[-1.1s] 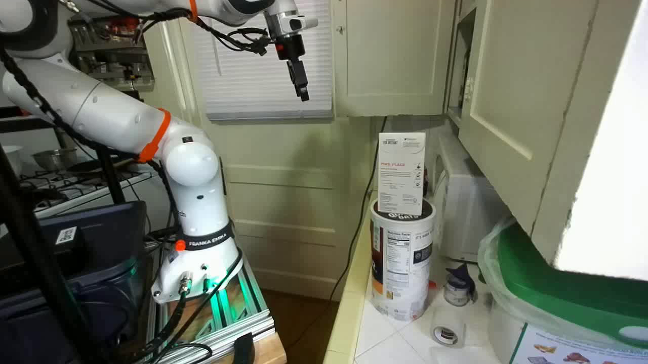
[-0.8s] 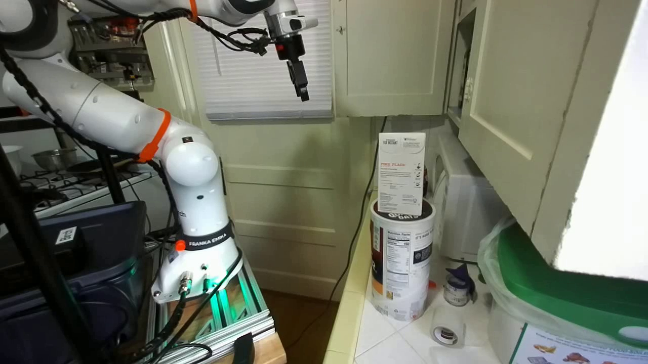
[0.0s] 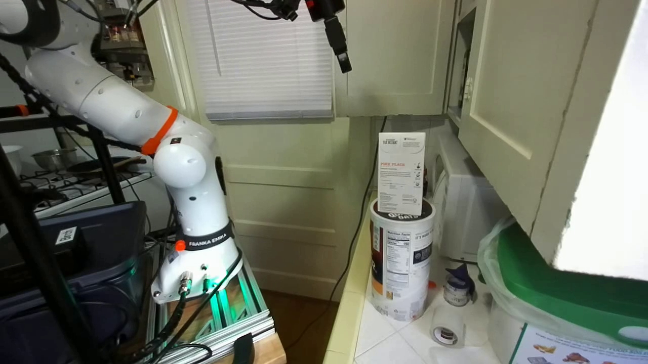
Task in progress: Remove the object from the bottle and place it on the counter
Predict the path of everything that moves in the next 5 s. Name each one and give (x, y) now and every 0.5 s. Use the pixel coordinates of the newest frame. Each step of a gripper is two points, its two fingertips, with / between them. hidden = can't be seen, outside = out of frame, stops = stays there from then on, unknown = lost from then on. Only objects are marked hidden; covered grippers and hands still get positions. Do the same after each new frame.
white snack pouch: (401, 174) (401, 174) (401, 174) (401, 174) (401, 174) (402, 172) (403, 168) (399, 184) (397, 240) (396, 287) (397, 326)
gripper: (349, 73)/(348, 71) (365, 85)/(367, 81) (383, 101)/(387, 93) (396, 121)/(399, 111) (398, 135)/(401, 126) (398, 142)/(399, 140) (399, 132)/(399, 132) (387, 142)/(388, 141) (387, 198)/(388, 198) (384, 262)/(385, 262) (389, 301)/(390, 301)

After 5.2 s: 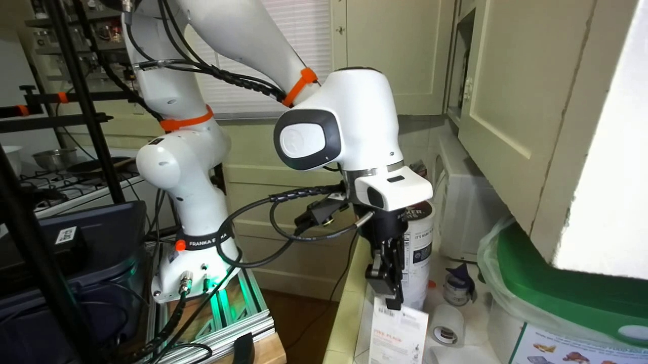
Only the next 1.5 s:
gripper: (395, 308)/(396, 303) (399, 261)/(404, 242) (382, 168)/(389, 160) (371, 135)/(376, 129)

